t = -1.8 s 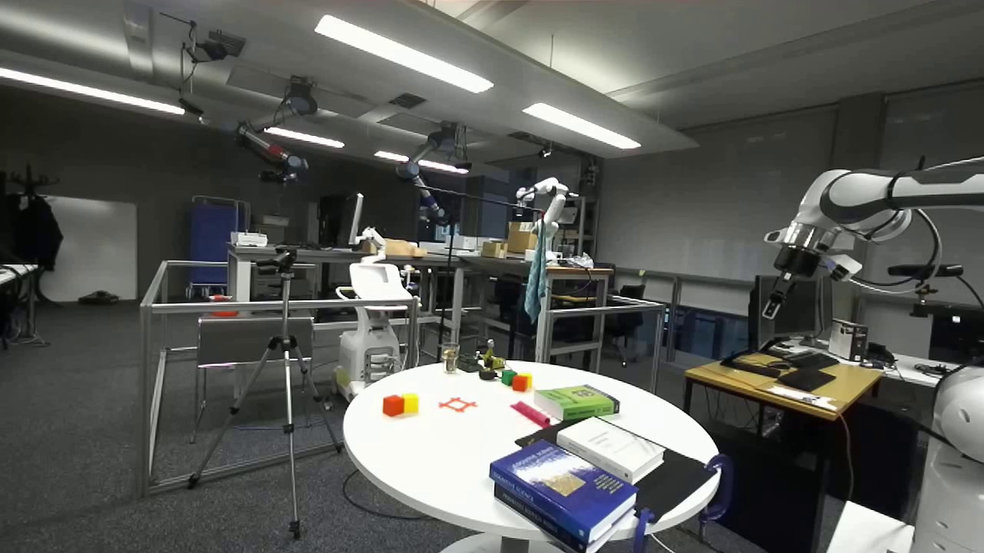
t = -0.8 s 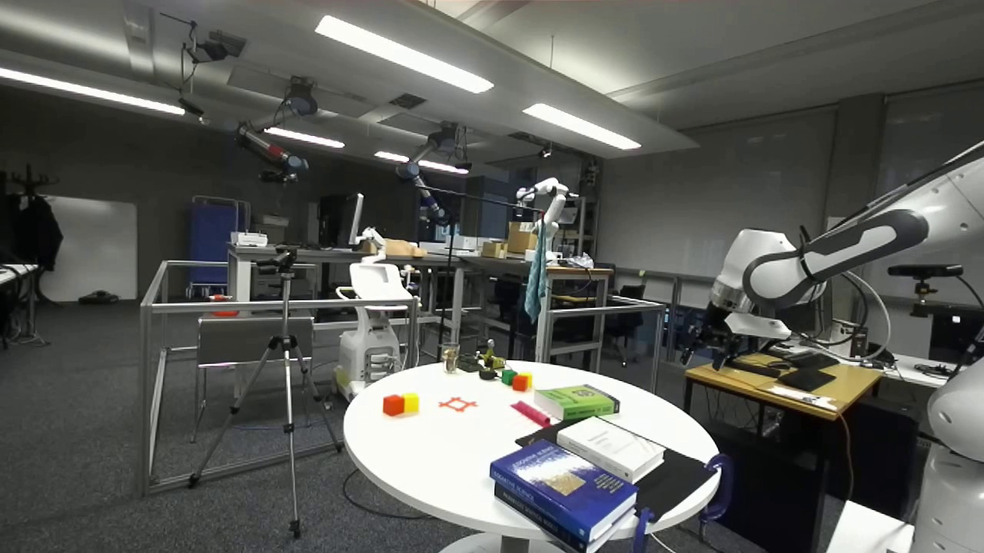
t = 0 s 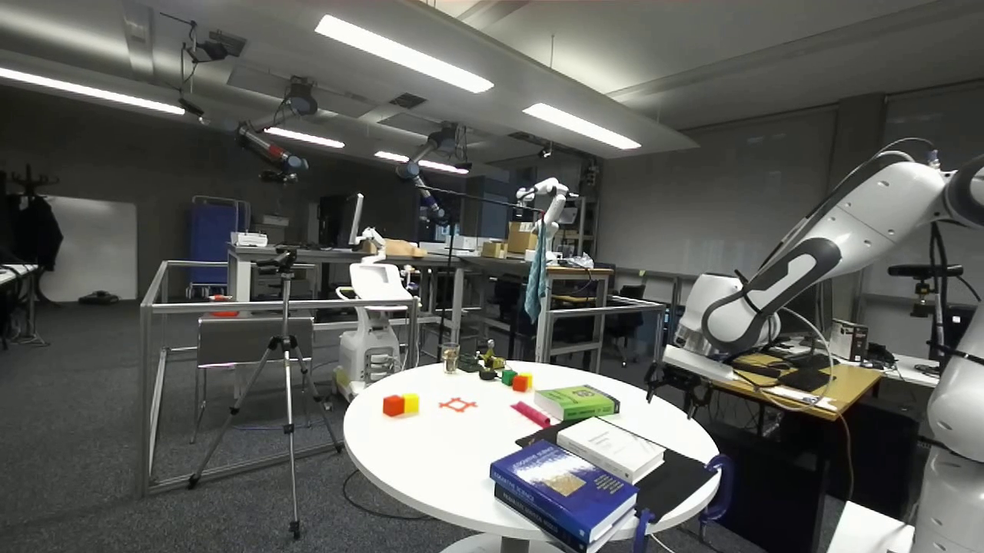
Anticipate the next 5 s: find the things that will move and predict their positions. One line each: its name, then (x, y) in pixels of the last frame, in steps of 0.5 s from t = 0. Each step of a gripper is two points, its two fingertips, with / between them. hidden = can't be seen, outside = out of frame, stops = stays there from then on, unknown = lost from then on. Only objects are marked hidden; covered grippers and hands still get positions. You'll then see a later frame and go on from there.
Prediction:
gripper: (685, 417)/(649, 402) (652, 426)/(620, 406) (648, 426)/(616, 406) (653, 426)/(624, 404) (637, 439)/(612, 417) (607, 453)/(583, 431) (591, 455)/(567, 432) (589, 461)/(565, 439) (590, 470)/(565, 448) (593, 465)/(569, 444) (601, 463)/(578, 442)

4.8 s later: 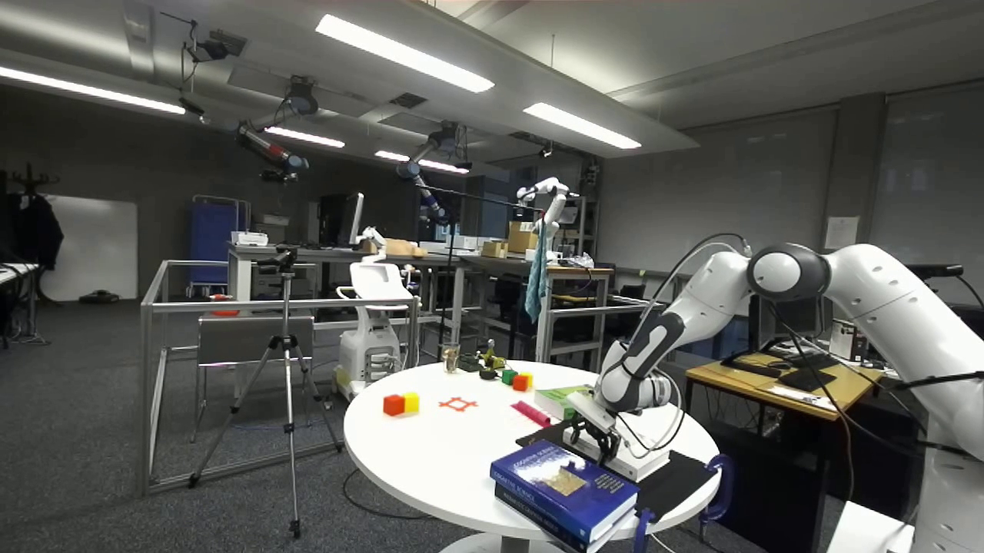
white book: (617, 445) (625, 442) (630, 439) (633, 438) (639, 436) (645, 433) (651, 430) (655, 429) (659, 427) stops
gripper: (598, 464)/(574, 443) (606, 461)/(583, 441) (611, 459)/(588, 439) (618, 457)/(593, 438) (625, 454)/(601, 435) (633, 449)/(610, 431) (641, 442)/(618, 425) (646, 439)/(624, 422) (650, 436)/(628, 419) (654, 433)/(632, 416) (657, 430)/(637, 412)

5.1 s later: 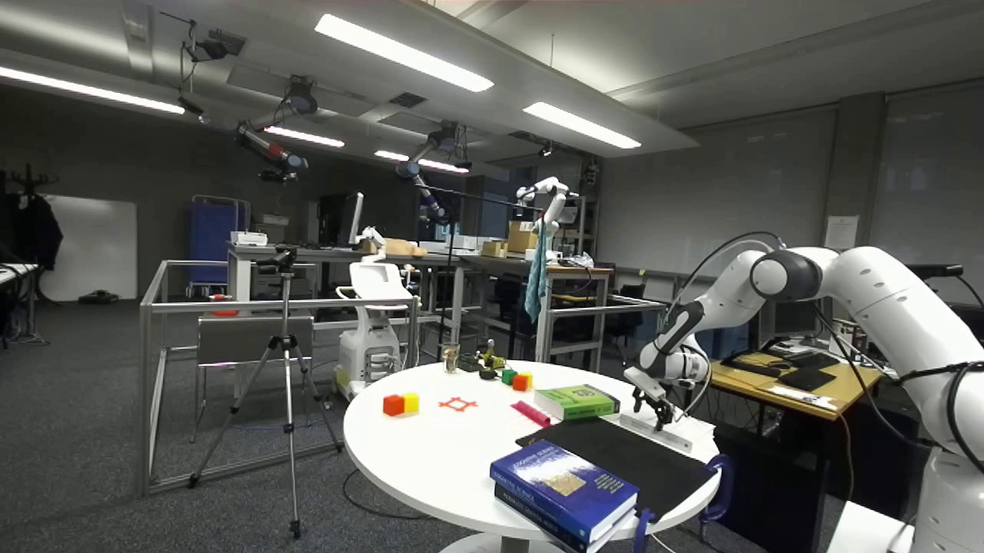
gripper: (657, 429)/(637, 412) (657, 429)/(637, 411) (641, 420)/(619, 403) (630, 425)/(601, 411) (633, 422)/(602, 415) (625, 425)/(597, 425) (622, 431)/(595, 435) (622, 443)/(596, 450) (618, 450)/(593, 458) (598, 443)/(574, 451) (581, 441)/(560, 450)

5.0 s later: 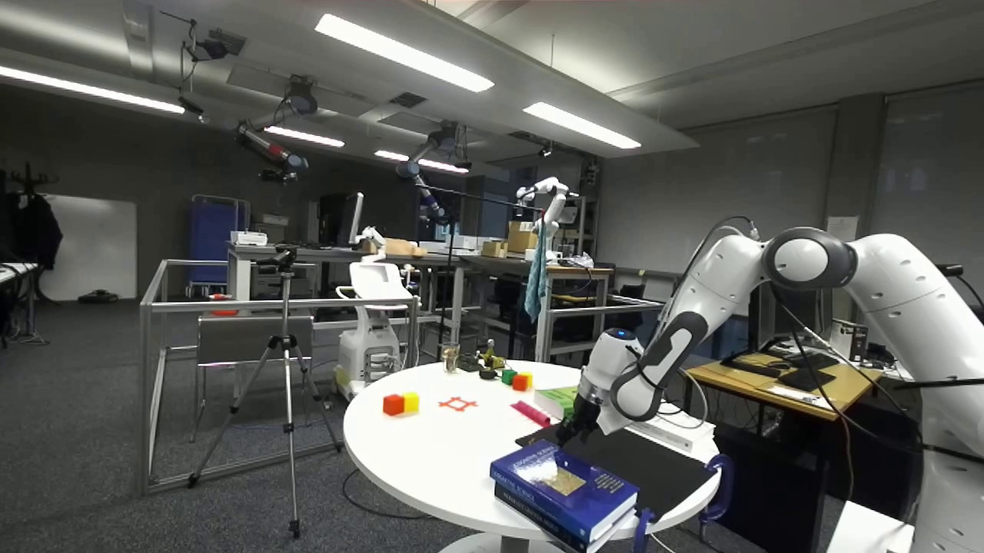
gripper: (581, 441)/(560, 450) (571, 441)/(551, 451) (565, 444)/(547, 456) (561, 446)/(543, 458) (557, 449)/(540, 462) (555, 451)/(538, 464) (554, 452)/(537, 465) (553, 453)/(536, 466) (553, 453)/(536, 466) (556, 449)/(539, 462) (559, 430)/(542, 442)

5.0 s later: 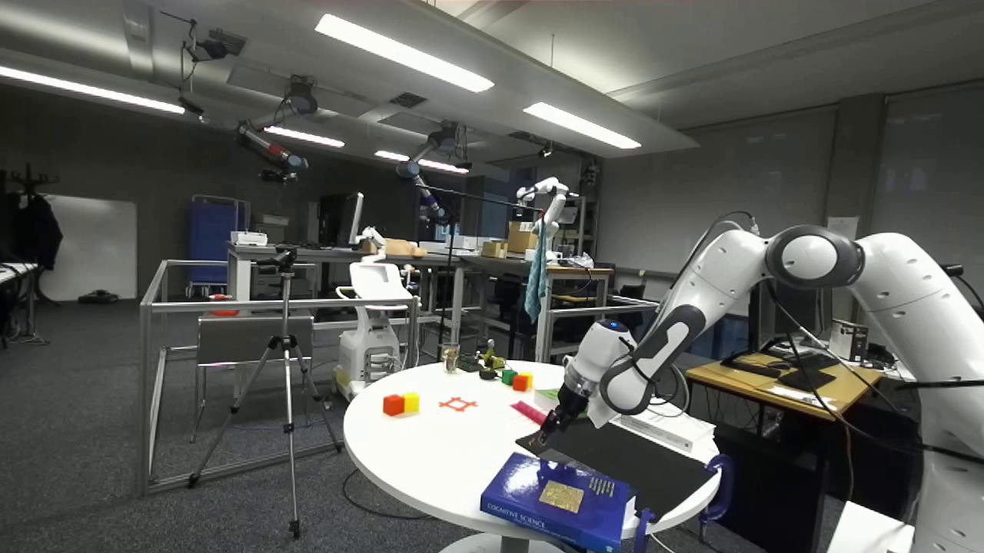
gripper: (559, 430)/(542, 442) (572, 411)/(555, 423) (589, 413)/(574, 428) (594, 433)/(582, 455) (594, 434)/(582, 456) (591, 424)/(576, 443) (581, 421)/(563, 444) (570, 443)/(551, 477) (564, 454)/(545, 496) (560, 474)/(547, 524) (564, 477)/(551, 527)

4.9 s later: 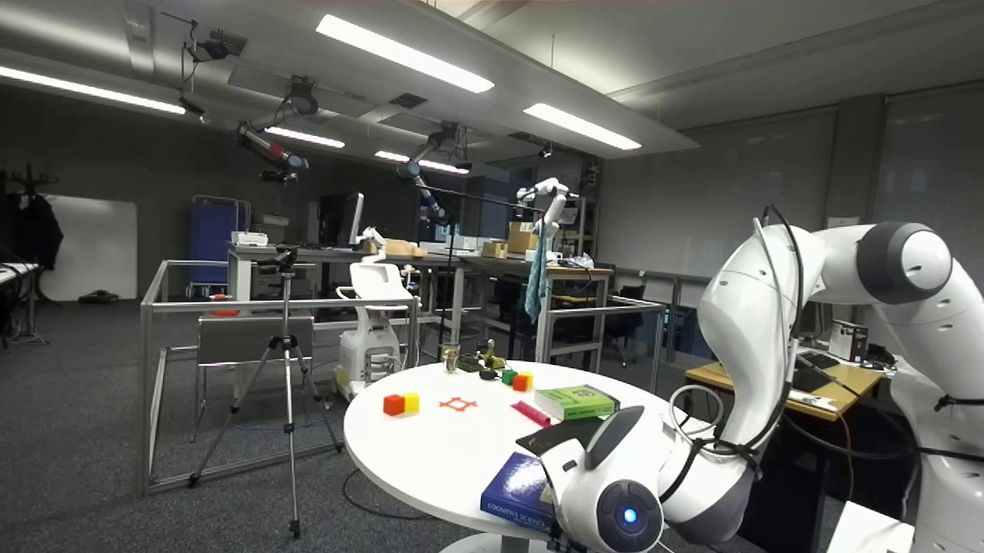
gripper: (562, 476)/(550, 527) (564, 478)/(552, 528) (565, 477)/(553, 526) (567, 490)/(555, 540) (575, 502)/(560, 550) (574, 505)/outside (574, 505)/outside (572, 508)/outside (573, 514)/outside (581, 512)/outside (579, 503)/(569, 550)

